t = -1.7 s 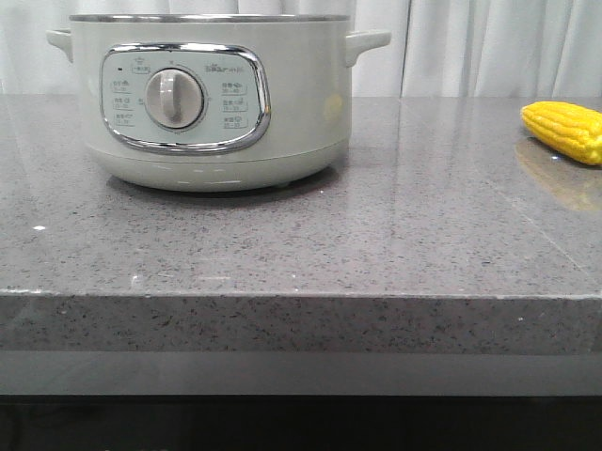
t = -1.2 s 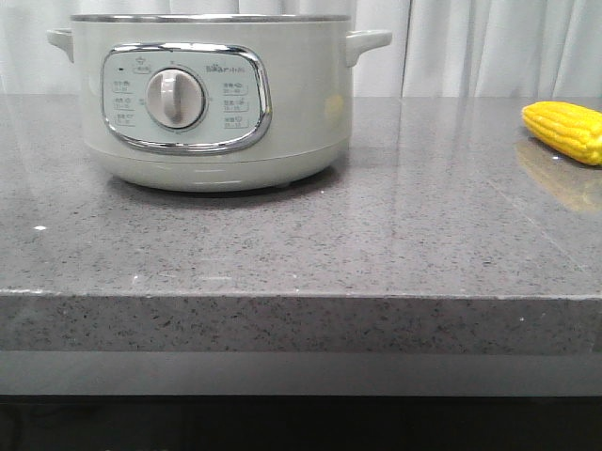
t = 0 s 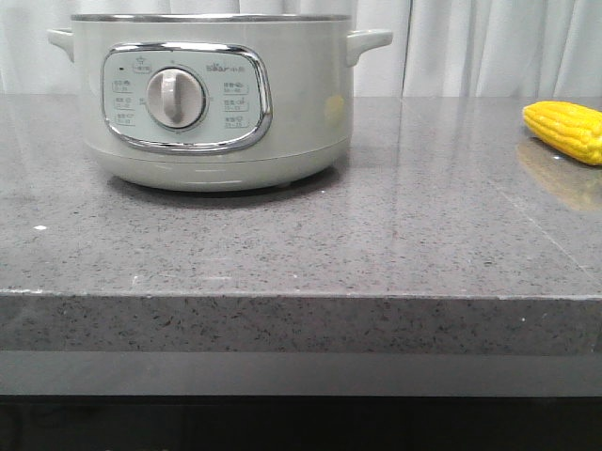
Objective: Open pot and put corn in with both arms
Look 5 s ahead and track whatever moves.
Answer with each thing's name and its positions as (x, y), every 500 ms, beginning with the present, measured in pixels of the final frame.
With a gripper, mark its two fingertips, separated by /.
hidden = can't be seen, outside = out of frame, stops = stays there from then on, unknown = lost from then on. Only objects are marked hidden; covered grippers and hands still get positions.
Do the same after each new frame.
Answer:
yellow corn cob: (571, 133) (571, 133) (571, 133) hidden hidden hidden hidden (258, 8) hidden hidden hidden
robot's right gripper: outside (571, 86)/outside (544, 135)/(596, 134) (549, 128)/(586, 127) outside outside outside (228, 11)/(266, 12) (226, 19)/(273, 18) outside outside

